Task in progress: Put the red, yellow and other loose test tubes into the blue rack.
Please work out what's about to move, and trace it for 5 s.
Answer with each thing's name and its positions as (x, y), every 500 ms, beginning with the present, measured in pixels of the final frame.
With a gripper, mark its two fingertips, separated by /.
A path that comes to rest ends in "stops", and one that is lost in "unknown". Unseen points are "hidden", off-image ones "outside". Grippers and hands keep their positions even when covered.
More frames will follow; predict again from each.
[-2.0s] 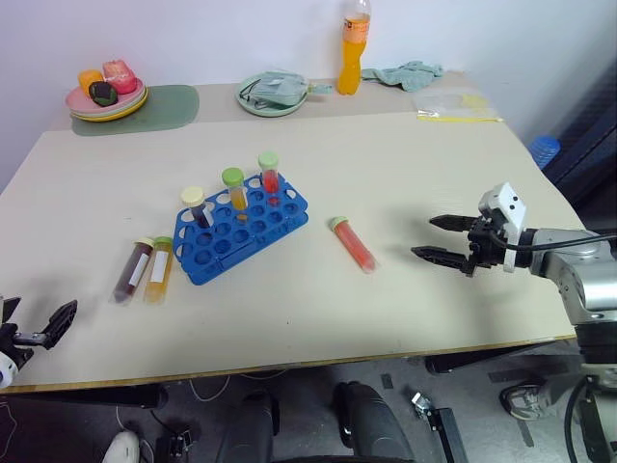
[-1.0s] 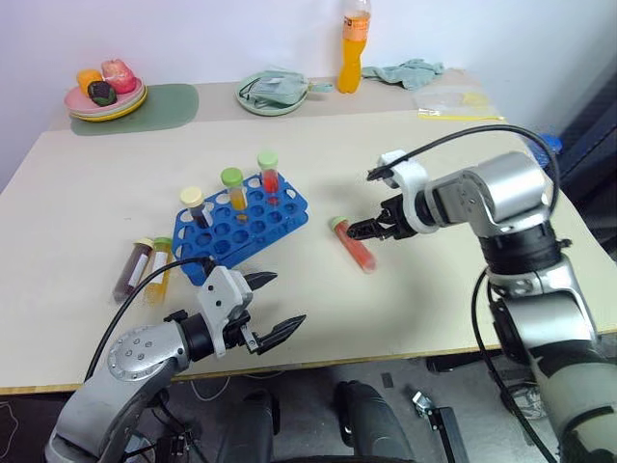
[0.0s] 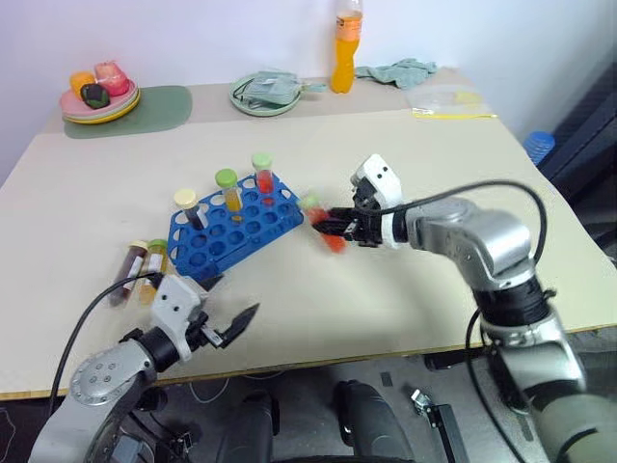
red test tube with light green cap: (322, 223) (288, 162) (281, 178) (281, 178) (284, 178) (286, 195) (286, 199) (286, 199) (294, 198) stops
yellow test tube with green cap: (153, 272) (158, 270) (155, 271) (155, 271) (157, 271) (157, 271) (157, 271) (157, 271) (163, 268) stops
left gripper: (225, 275)/(259, 303) (202, 242)/(242, 264) (209, 243)/(250, 265) (209, 242)/(251, 264) (190, 244)/(229, 268) (168, 247)/(213, 268) (110, 250)/(160, 263) (145, 257)/(163, 264) (166, 250)/(182, 259) (163, 255)/(183, 266) (167, 256)/(181, 265)
right gripper: (312, 226)/(326, 210) (278, 159)/(298, 153) (272, 176)/(290, 169) (271, 175)/(289, 169) (257, 163)/(296, 144) (273, 178)/(308, 155) (281, 224)/(304, 186) (274, 245)/(295, 204) (276, 253)/(295, 211) (272, 255)/(291, 214) (271, 259)/(290, 217)

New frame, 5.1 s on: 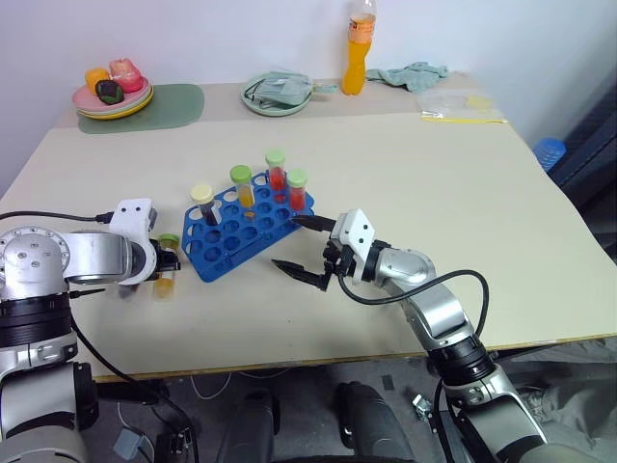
yellow test tube with green cap: (166, 267) (122, 170) (195, 161) (232, 176) (270, 191) (267, 198) (264, 207) (261, 214) (264, 214) stops
dark brown test tube with cream cap: (136, 267) (131, 266) (130, 265) (130, 265) (130, 265) (128, 266) (125, 267) (122, 268) (165, 243) (208, 218) (232, 214)
left gripper: (168, 256)/(180, 264) (107, 162)/(138, 165) (181, 153)/(211, 157) (221, 169)/(246, 172) (260, 184)/(281, 187) (212, 201)/(230, 204) (151, 222)/(167, 225) (110, 253)/(126, 259) (152, 231)/(173, 236) (195, 210)/(219, 212) (223, 209)/(244, 212)
right gripper: (271, 259)/(290, 218) (273, 260)/(292, 219) (283, 254)/(303, 217) (297, 248)/(319, 212) (310, 241)/(335, 208) (303, 250)/(325, 214) (295, 261)/(314, 222) (287, 267)/(304, 225) (287, 277)/(303, 234) (287, 286)/(302, 244) (288, 289)/(302, 246)

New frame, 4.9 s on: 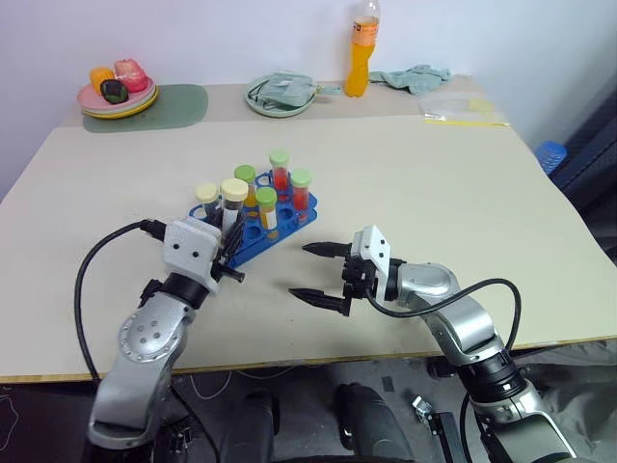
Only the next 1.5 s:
dark brown test tube with cream cap: (231, 214) (236, 211) (235, 218) (231, 230)
left gripper: (222, 208)/(243, 211) (227, 210)/(247, 214) (214, 216)/(264, 230) (174, 219)/(225, 230)
right gripper: (287, 289)/(302, 247) (289, 286)/(304, 244) (289, 285)/(305, 244) (305, 279)/(318, 236)

